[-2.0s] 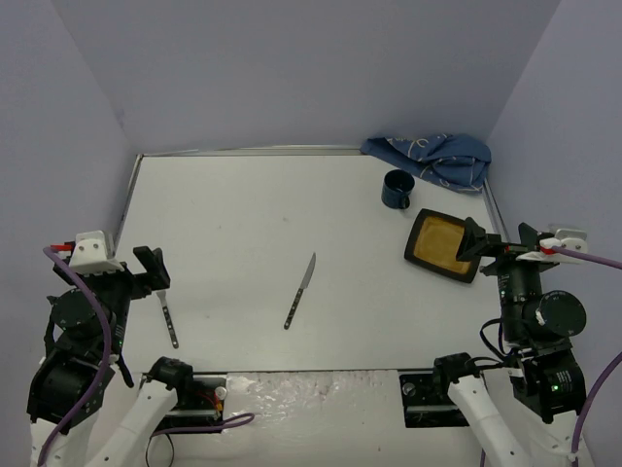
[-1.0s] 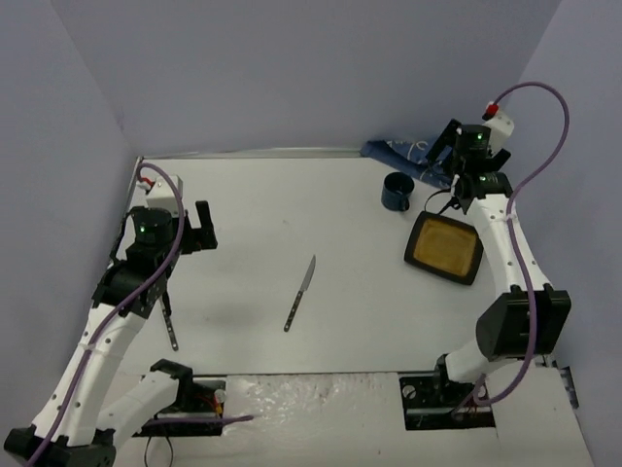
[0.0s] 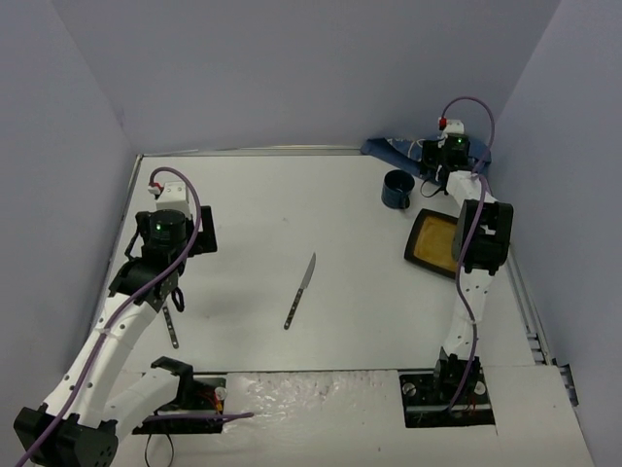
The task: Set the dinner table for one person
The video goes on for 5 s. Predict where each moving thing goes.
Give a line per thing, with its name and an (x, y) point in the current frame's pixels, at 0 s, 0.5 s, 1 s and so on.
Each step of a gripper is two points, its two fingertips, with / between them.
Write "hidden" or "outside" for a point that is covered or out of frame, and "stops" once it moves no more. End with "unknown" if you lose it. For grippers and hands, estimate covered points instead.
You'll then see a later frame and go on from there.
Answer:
blue cloth placemat: (437, 160) (437, 160) (437, 159) (429, 139) (368, 88) (229, 193) (245, 219) (256, 240) (253, 244) stops
robot's left gripper: (166, 235)/(207, 231) (166, 234)/(207, 230) (167, 234)/(207, 230) (164, 234)/(205, 227) (143, 228)/(187, 217) (128, 244)/(174, 232) (179, 261)/(218, 256) (182, 270)/(213, 253) (173, 288)/(195, 262) (163, 287)/(178, 257) (167, 273)/(176, 251)
robot's right gripper: (427, 166)/(452, 167) (428, 168)/(445, 167) (442, 159)/(443, 158) (452, 107)/(454, 107) outside (252, 94)/(254, 93) (289, 207)/(291, 207) (294, 221)/(295, 221) (291, 227)/(293, 227) (293, 229)/(294, 229) (296, 230)/(297, 230)

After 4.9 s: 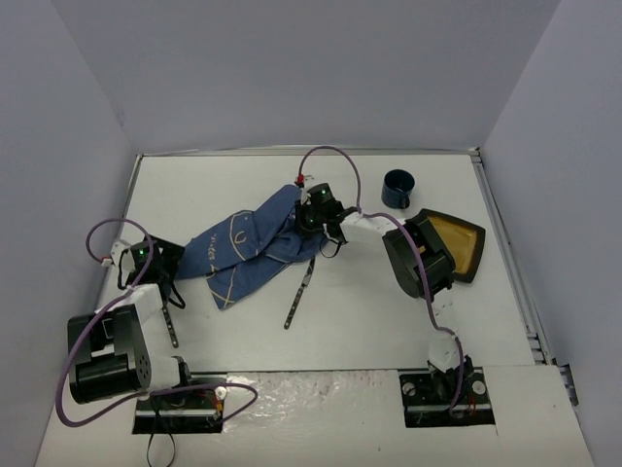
blue cloth placemat: (251, 245) (248, 249) (239, 251) (238, 246) (240, 246) (242, 247) (242, 246) (243, 247) (258, 257) (248, 248) (225, 207)
robot's left gripper: (165, 275)/(176, 248) (173, 266)/(174, 265) (157, 205)/(158, 203) (163, 214)/(164, 212) (171, 243)/(172, 242) (177, 258)/(178, 256) (179, 260)/(181, 258) (181, 261)/(182, 260) (181, 262)/(183, 260) (165, 224)/(167, 222) (121, 148)/(122, 146)
robot's right gripper: (296, 230)/(297, 230) (297, 231)/(298, 230) (317, 216)/(319, 215) (329, 227)/(353, 217) (298, 211)/(317, 201) (263, 187)/(282, 184) (258, 197)/(274, 198) (259, 202)/(272, 203) (294, 220)/(295, 220) (309, 196)/(311, 196) (332, 135)/(334, 135)

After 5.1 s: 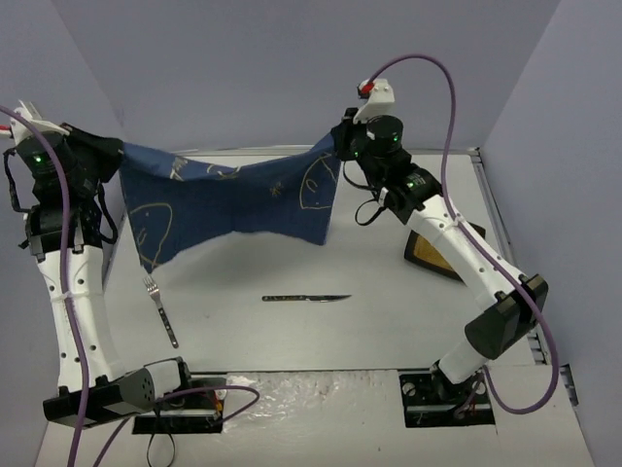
blue cloth placemat: (224, 197) (237, 213) (246, 235) (254, 240) (256, 234) (256, 233) (256, 228) (245, 217) (240, 215) (236, 214) (234, 214)
robot's left gripper: (118, 143)/(119, 141) (104, 156)/(106, 154) (117, 161)/(118, 159) (169, 208)/(176, 201) (144, 167)/(167, 148) (190, 213)/(222, 201) (197, 235)/(227, 226) (182, 218)/(210, 206) (170, 211)/(199, 202) (164, 217)/(194, 209) (159, 225)/(190, 215)
robot's right gripper: (334, 130)/(336, 130) (375, 129)/(378, 129) (345, 142)/(348, 142) (319, 176)/(327, 176) (325, 150)/(346, 150) (316, 211)/(343, 205) (313, 245)/(340, 236) (299, 229)/(325, 221) (290, 225)/(315, 219) (281, 234)/(307, 227) (293, 245)/(319, 237)

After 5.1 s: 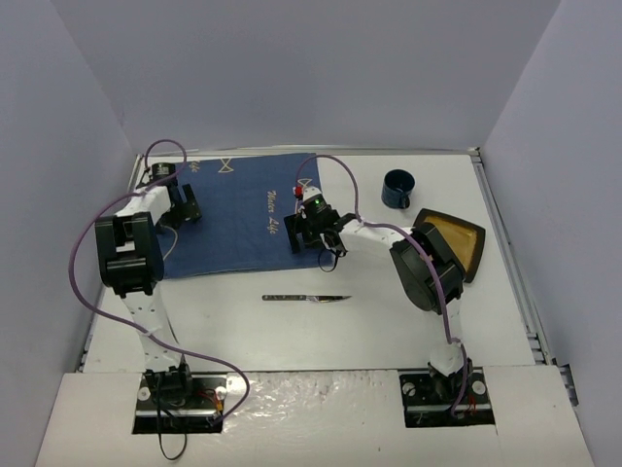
square yellow and black plate: (445, 245) (445, 245) (445, 245) (445, 245) (445, 245) (445, 245) (445, 245) (445, 245) (441, 243) (432, 238) (396, 247)
robot's left gripper: (163, 233)/(193, 222) (166, 222)/(195, 212) (166, 220)/(195, 209) (161, 218)/(190, 206) (161, 167)/(197, 155) (201, 236)/(236, 232) stops
robot's right gripper: (294, 246)/(320, 238) (294, 246)/(320, 238) (293, 245)/(319, 238) (296, 238)/(323, 232) (384, 197)/(416, 207) (455, 232)/(480, 258) (467, 254)/(490, 279) (465, 255)/(488, 275) (463, 254)/(480, 268) (454, 257)/(461, 262) (422, 262)/(427, 266)

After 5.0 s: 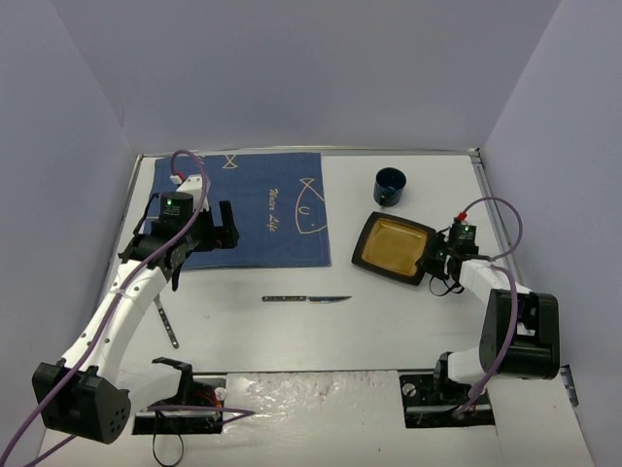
square yellow and black plate: (394, 248) (368, 250) (361, 248) (361, 246) (367, 245) (366, 238) (363, 221) (357, 221) stops
robot's left gripper: (201, 237)/(237, 234) (201, 237)/(237, 234) (203, 239)/(239, 237) (228, 240)/(259, 237) (276, 245)/(303, 241) (289, 245)/(314, 239) (306, 233)/(328, 224) (322, 220)/(339, 208) (332, 219)/(342, 210) (332, 229)/(343, 219) (335, 227)/(337, 225)
robot's right gripper: (418, 264)/(423, 267) (393, 265)/(398, 268) (385, 256)/(392, 261) (389, 256)/(392, 258) (396, 249)/(398, 250) (395, 240)/(396, 242) (394, 227)/(394, 229) (388, 228)/(388, 229) stops

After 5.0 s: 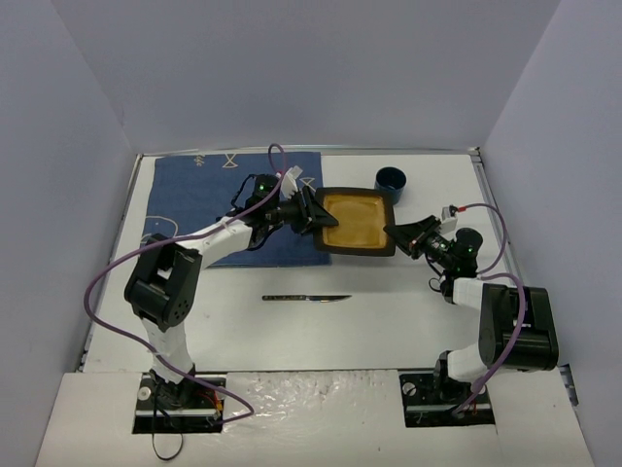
square yellow and black plate: (354, 222) (355, 221) (294, 204) (233, 181) (229, 193) (213, 181) (236, 196) (229, 197) (225, 194) (227, 192) (231, 192)
robot's left gripper: (334, 228)/(339, 224) (334, 225)/(336, 223) (290, 212)/(292, 210) (215, 195)/(217, 193) (212, 200)/(213, 198) (204, 198)/(205, 195) (229, 212)/(230, 209) (224, 209)/(225, 206) (224, 209)/(224, 206) (227, 209)/(228, 206) (233, 208)/(233, 205)
robot's right gripper: (385, 228)/(385, 230) (386, 219)/(391, 225) (402, 206)/(427, 214) (391, 217)/(418, 222) (387, 222)/(414, 227) (385, 226)/(413, 229) (373, 233)/(400, 233) (364, 246)/(392, 241) stops

